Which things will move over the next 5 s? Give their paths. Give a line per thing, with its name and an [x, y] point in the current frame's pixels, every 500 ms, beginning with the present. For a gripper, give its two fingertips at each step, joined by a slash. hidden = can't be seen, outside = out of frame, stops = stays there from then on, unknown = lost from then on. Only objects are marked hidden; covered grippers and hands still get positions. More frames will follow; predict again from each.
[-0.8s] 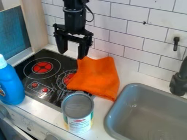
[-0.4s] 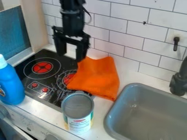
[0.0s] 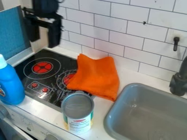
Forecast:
blue detergent bottle: [9, 83] [9, 83] [9, 83] [9, 83] [11, 80] [14, 72] [18, 64] [30, 57] [42, 50] [55, 43] [58, 42]
black robot gripper: [34, 40]/[53, 47] [13, 40]/[24, 47] [0, 52]/[7, 59] [0, 56]/[6, 62] [0, 56]/[6, 61] [1, 48]/[8, 52] [1, 41]/[9, 44] [16, 36]/[24, 39] [30, 32]/[38, 34] [45, 27]/[52, 29] [49, 28]/[58, 29]

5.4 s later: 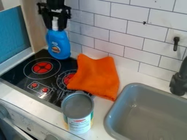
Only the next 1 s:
black robot gripper: [50, 29]/[61, 30] [42, 28]/[58, 31] [29, 28]/[48, 34]

